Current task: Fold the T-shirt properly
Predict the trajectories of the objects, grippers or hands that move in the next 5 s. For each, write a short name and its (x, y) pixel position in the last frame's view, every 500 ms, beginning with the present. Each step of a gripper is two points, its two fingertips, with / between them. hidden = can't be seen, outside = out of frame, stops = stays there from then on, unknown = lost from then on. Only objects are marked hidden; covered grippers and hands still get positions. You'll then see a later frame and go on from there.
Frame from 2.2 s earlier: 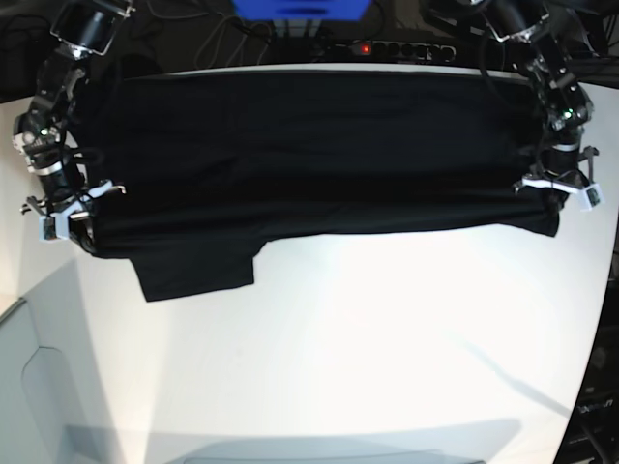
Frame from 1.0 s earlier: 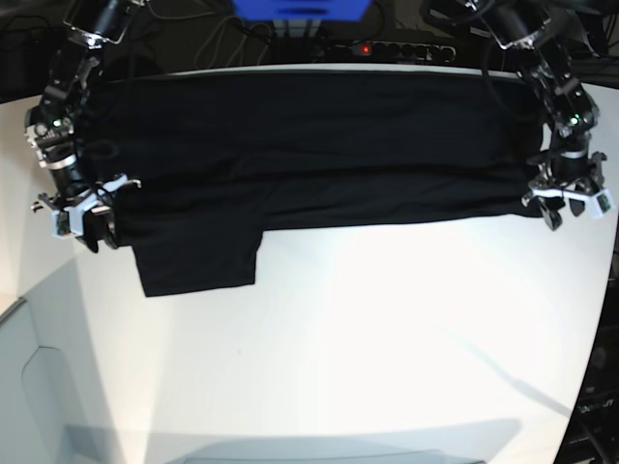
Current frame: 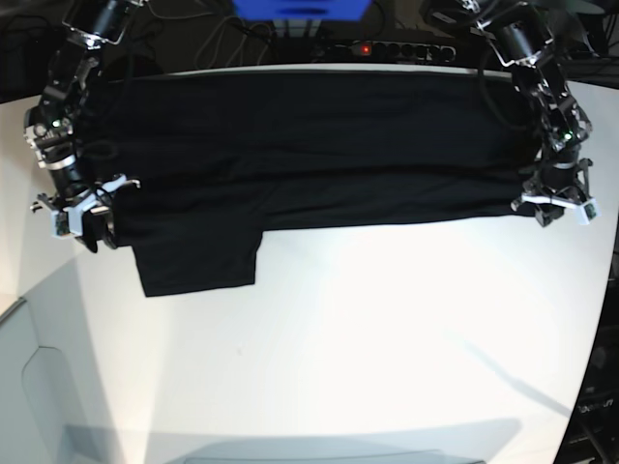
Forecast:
robot's left gripper: (552, 218)/(542, 224) (543, 222)/(542, 222) (552, 234)/(552, 235) (552, 234)/(552, 234) (552, 234)/(552, 234) (553, 235)/(552, 235) (553, 235)/(552, 236) (554, 236)/(553, 236) (563, 262)/(563, 262) (569, 244)/(569, 244) (574, 207)/(573, 207)
robot's right gripper: (117, 247)/(100, 251) (116, 250)/(98, 254) (121, 286)/(98, 289) (160, 293)/(134, 298) (165, 297)/(139, 301) (174, 294)/(148, 298) (157, 298)/(155, 299) (146, 321)/(145, 321) (120, 347)/(118, 348) (70, 288)/(68, 288) (82, 215)/(80, 215)

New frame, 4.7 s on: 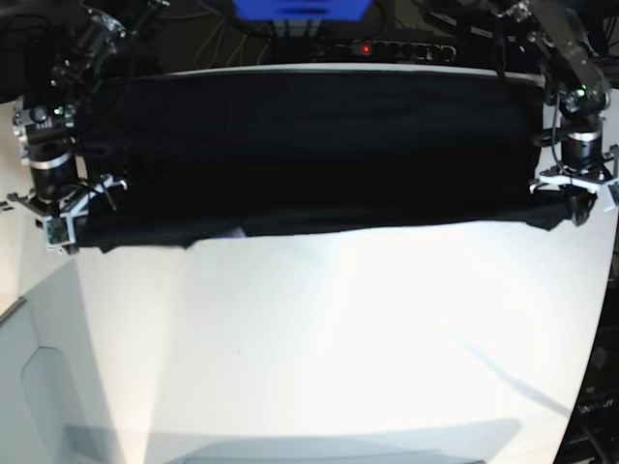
robot's left gripper: (577, 221)/(576, 221) (568, 194)/(568, 194) (568, 192)/(567, 192) (562, 168)/(562, 168) (557, 153)/(556, 153) (560, 147)/(560, 147) (556, 134)/(555, 134) (554, 132)/(554, 132) (560, 129)/(547, 135) (563, 123)/(536, 135) (539, 123)/(513, 134)
robot's right gripper: (75, 251)/(73, 252) (81, 193)/(79, 194) (117, 151)/(115, 151) (72, 143)/(70, 144) (75, 133)/(73, 133) (87, 136)/(85, 136) (94, 176)/(92, 176) (107, 185)/(96, 186) (116, 178)/(90, 181) (151, 156)/(126, 161) (128, 163)/(104, 165)

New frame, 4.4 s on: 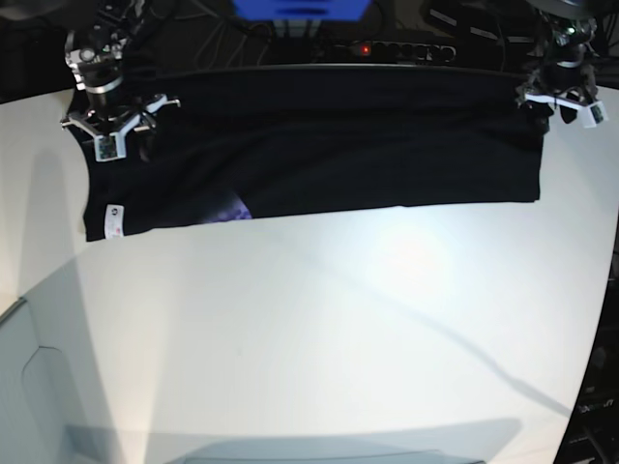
black T-shirt: (303, 144) (304, 146) (306, 149) (303, 151) (281, 154) (259, 157) (241, 160) stops
robot's left gripper: (563, 122)/(538, 133) (540, 122)/(514, 133) (530, 125)/(521, 129) (540, 158)/(538, 158) (437, 167)/(434, 167) (304, 148)/(301, 146) (270, 146)/(267, 144) (266, 153)/(263, 151) (258, 165)/(227, 137) (275, 183)/(254, 165) (244, 204)/(224, 188)
robot's right gripper: (148, 158)/(123, 162) (137, 158)/(113, 161) (122, 161)/(98, 163) (133, 161)/(111, 162) (133, 164)/(111, 165) stops

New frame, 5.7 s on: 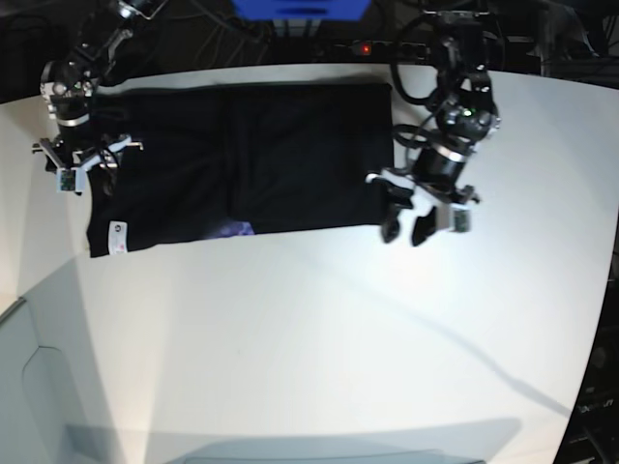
black T-shirt: (238, 162) (238, 163) (247, 162) (243, 161) (243, 161) (243, 161) (243, 162) (238, 162) (232, 164) (256, 160) (319, 164)
robot's left gripper: (405, 242)/(380, 237) (523, 193)/(503, 199) (508, 175)/(489, 181) (487, 172)/(469, 177) (483, 172)/(465, 177) (483, 168)/(465, 173) (484, 165)/(466, 170) (484, 166)/(465, 171) (478, 166)/(460, 171) (440, 182)/(422, 185) (407, 197)/(389, 199)
robot's right gripper: (113, 193)/(85, 194) (110, 188)/(85, 186) (124, 190)/(122, 190) (106, 206)/(104, 206) (113, 188)/(105, 189) (123, 197)/(91, 199) (115, 199)/(85, 197) (106, 199)/(103, 199) (100, 213)/(97, 213) (189, 196)/(186, 198) (365, 173)/(362, 176)

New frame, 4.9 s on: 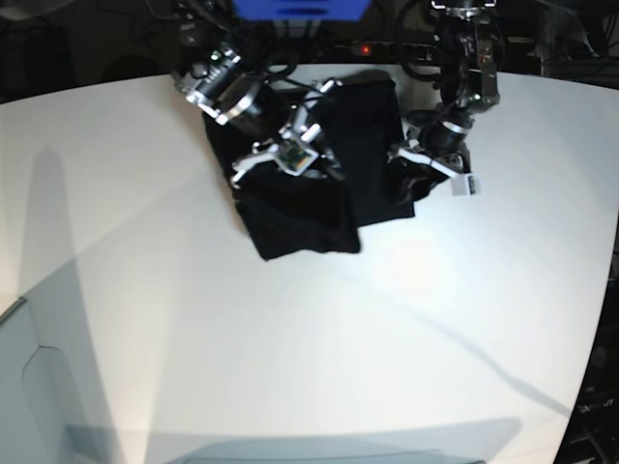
black T-shirt: (317, 163) (327, 168) (335, 165) stops
robot's left gripper: (412, 196)/(393, 198) (411, 196)/(393, 198) (478, 182)/(459, 186) (487, 173)/(468, 177) (503, 174)/(485, 179) (502, 174)/(484, 179) (501, 173)/(483, 178) (501, 171)/(483, 176) (501, 171)/(483, 176) (500, 170)/(482, 175) (495, 171)/(476, 175)
robot's right gripper: (338, 176)/(335, 179) (386, 174)/(384, 177) (395, 179)/(393, 182) (418, 155)/(408, 177) (354, 191)/(334, 215) (358, 141)/(340, 165) (372, 123)/(355, 148) (344, 131)/(327, 153) (332, 143)/(327, 149) (392, 99)/(389, 106) (367, 114)/(352, 142)

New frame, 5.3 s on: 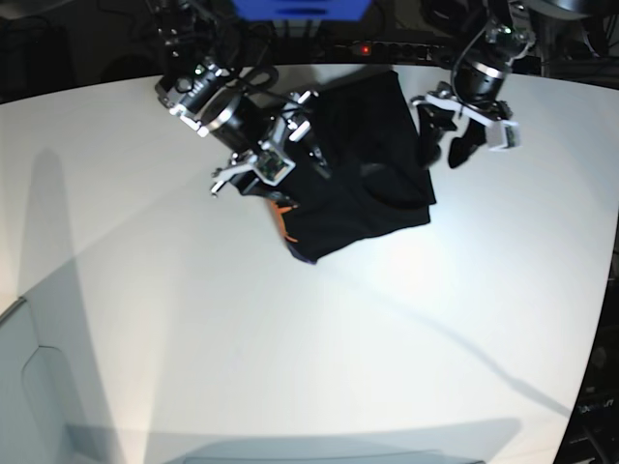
black T-shirt: (339, 163) (339, 163) (339, 163) (342, 159) (345, 156) stops
robot's left gripper: (447, 165)/(421, 164) (364, 136)/(337, 126) (331, 126)/(329, 125) (347, 100)/(345, 100) (382, 118)/(380, 118) (383, 107)/(382, 107) (395, 114)/(373, 114) (398, 125)/(376, 124) (381, 132)/(359, 130) (377, 124)/(376, 124) (400, 114)/(399, 114)
robot's right gripper: (326, 171)/(301, 197) (300, 199)/(272, 221) (300, 197)/(272, 219) (300, 197)/(272, 220) (301, 197)/(273, 219) (302, 198)/(274, 220) (302, 200)/(274, 223) (302, 203)/(274, 225) (302, 206)/(274, 228) (302, 211)/(274, 233) (303, 211)/(275, 234)

